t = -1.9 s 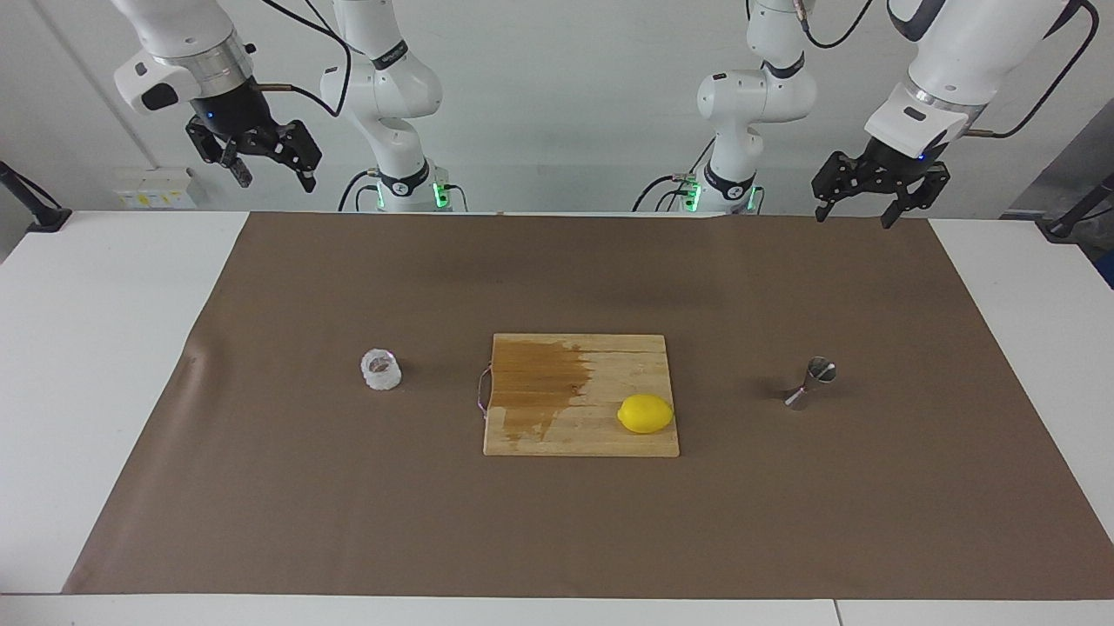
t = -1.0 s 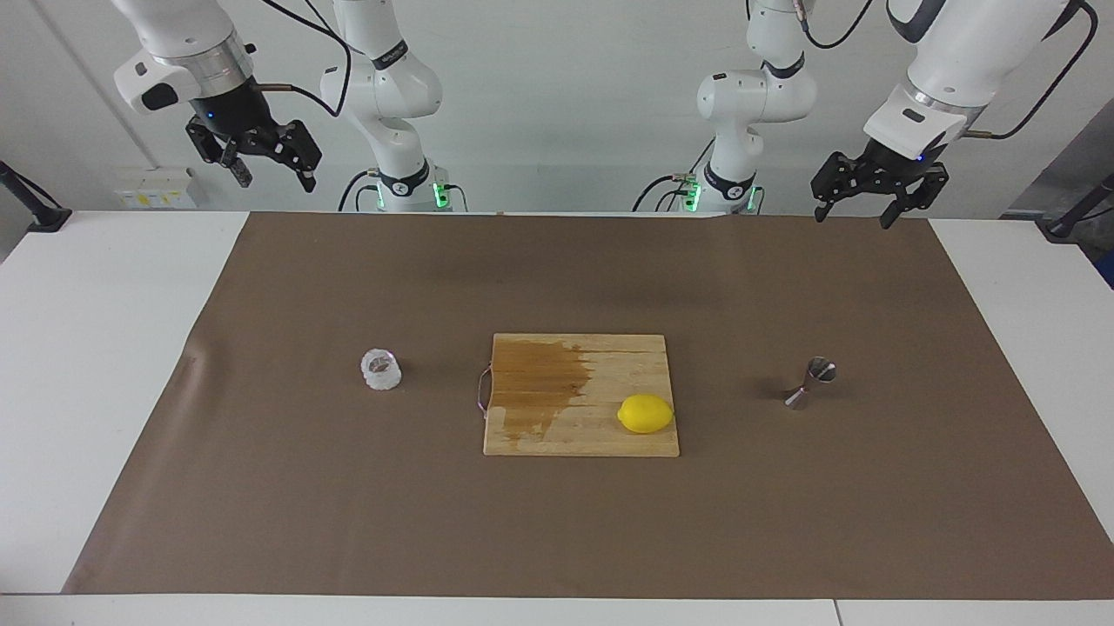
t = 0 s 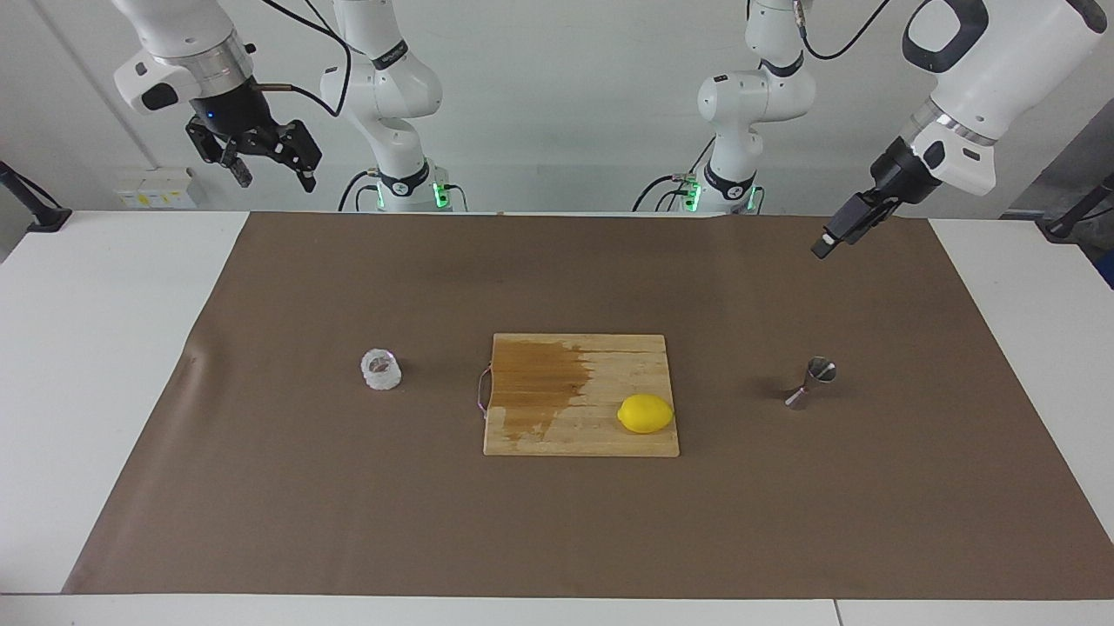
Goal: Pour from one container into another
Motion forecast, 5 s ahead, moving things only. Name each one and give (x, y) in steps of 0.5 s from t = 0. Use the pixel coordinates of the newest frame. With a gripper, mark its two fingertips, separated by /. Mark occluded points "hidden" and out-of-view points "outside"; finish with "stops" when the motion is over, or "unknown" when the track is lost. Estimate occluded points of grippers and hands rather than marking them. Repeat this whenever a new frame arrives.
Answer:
right gripper: (818, 257)/(825, 249) (830, 295)/(811, 263) (844, 330)/(802, 286) (864, 357)/(813, 321) (864, 374)/(808, 344) (852, 381)/(797, 352) (848, 385)/(793, 356) (845, 386)/(792, 359) (835, 386)/(794, 365) stops

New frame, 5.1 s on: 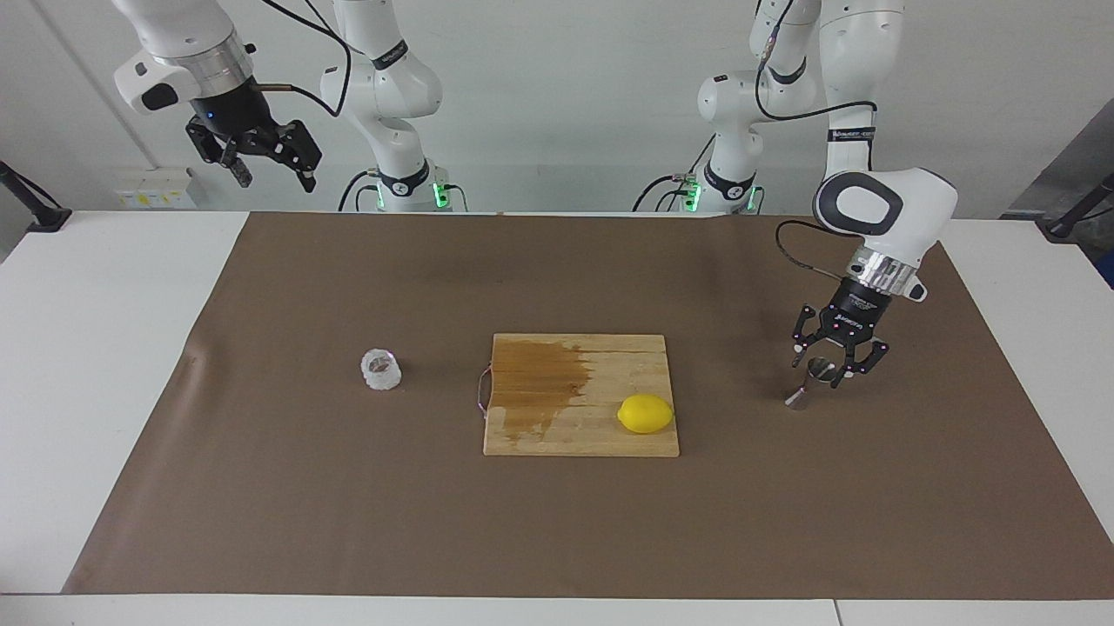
metal jigger: (809, 383) (809, 383) (809, 381) (808, 378) (797, 373) (768, 362) (720, 349) (646, 341) (606, 350) (582, 357) (565, 364)
right gripper: (834, 386)/(794, 365) (832, 386)/(795, 366) (828, 384)/(798, 368) (825, 381)/(802, 369) (814, 377)/(792, 364) (786, 365)/(764, 352) (737, 350)/(717, 338) (659, 336)/(638, 325) (614, 354)/(592, 344) (586, 367)/(565, 358) (569, 370)/(547, 363)

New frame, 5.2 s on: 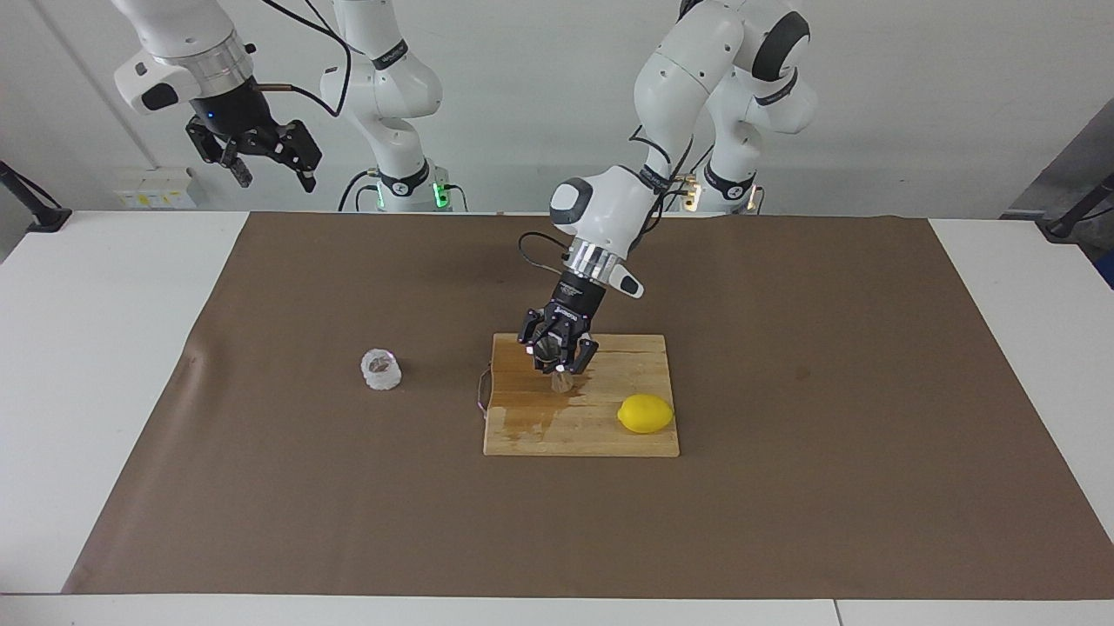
metal jigger: (557, 367) (543, 377) stops
left gripper: (245, 186)/(310, 191) (245, 186)/(310, 191) (247, 186)/(312, 191) (242, 186)/(306, 191) (234, 192)/(301, 190) (231, 209)/(298, 190) (245, 256)/(299, 218) (291, 315)/(321, 266) (335, 363)/(354, 313) (365, 384)/(379, 336) (381, 387)/(389, 348)
right gripper: (562, 370)/(540, 363) (550, 374)/(529, 367) (550, 374)/(529, 367) (549, 380)/(524, 369) (556, 387)/(517, 367) (567, 385)/(518, 353) (609, 388)/(567, 345) (652, 380)/(628, 338) (677, 363)/(671, 344) (738, 335)/(778, 320) (782, 314)/(840, 305)

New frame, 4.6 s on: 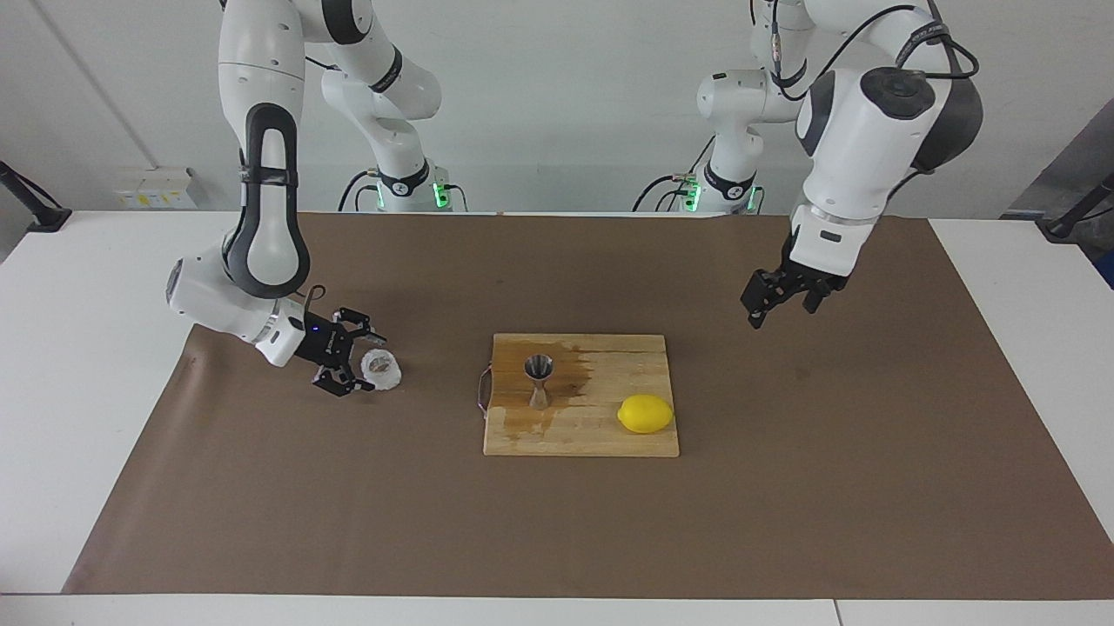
small clear glass: (381, 369) (382, 369) (387, 367) (410, 357) (456, 343) (496, 338) (516, 336) (520, 338) (521, 346) stops
left gripper: (373, 388)/(385, 341) (384, 387)/(391, 351) (394, 385)/(398, 355) (413, 377)/(419, 343) (455, 364)/(467, 330) (491, 360)/(507, 327) (510, 359)/(526, 326) (512, 360)/(527, 329) (510, 367)/(528, 338) stops
right gripper: (757, 327)/(811, 311) (790, 310)/(850, 303) (817, 289)/(882, 290) (824, 262)/(892, 265) (826, 248)/(893, 252) stops

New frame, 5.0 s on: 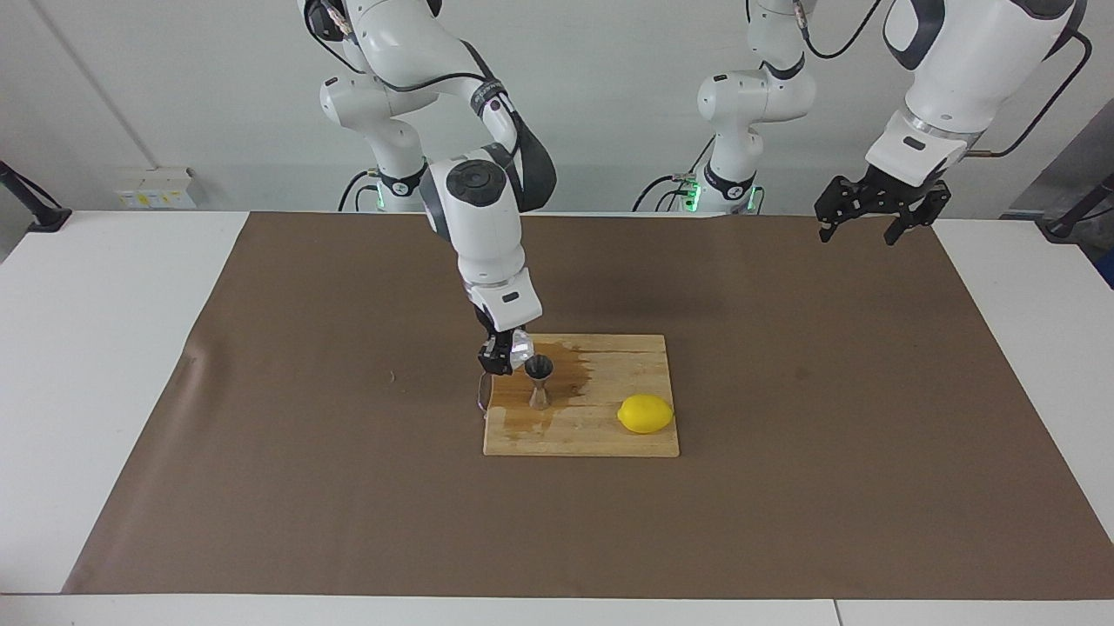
small clear glass: (519, 349) (519, 349) (519, 349) (519, 349) (520, 349) (520, 351) (501, 353) (447, 362) (391, 371) (384, 382) (387, 388)
left gripper: (507, 370)/(526, 341) (507, 370)/(526, 341) (507, 370)/(526, 341) (507, 370)/(526, 341) (509, 370)/(527, 341) (511, 373)/(527, 341) (495, 377)/(510, 341) (446, 385)/(457, 348) (393, 394)/(401, 355) (388, 403)/(396, 366) (390, 410)/(401, 370)

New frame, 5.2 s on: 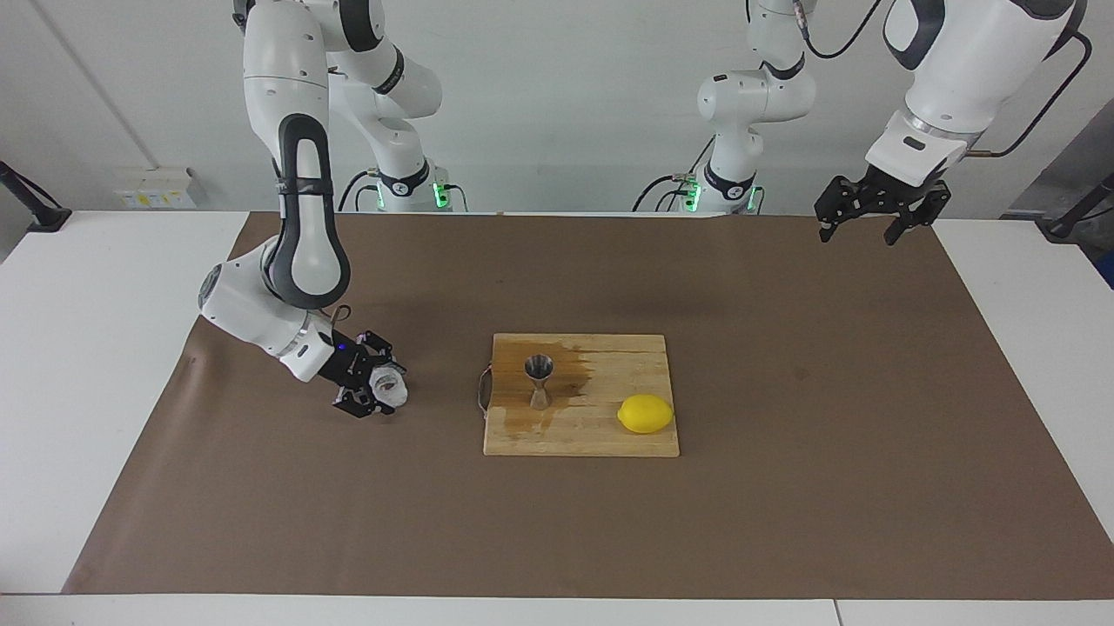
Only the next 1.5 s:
left gripper: (388, 410)/(402, 369) (378, 381)/(402, 331) (354, 367)/(397, 329) (328, 318)/(385, 302)

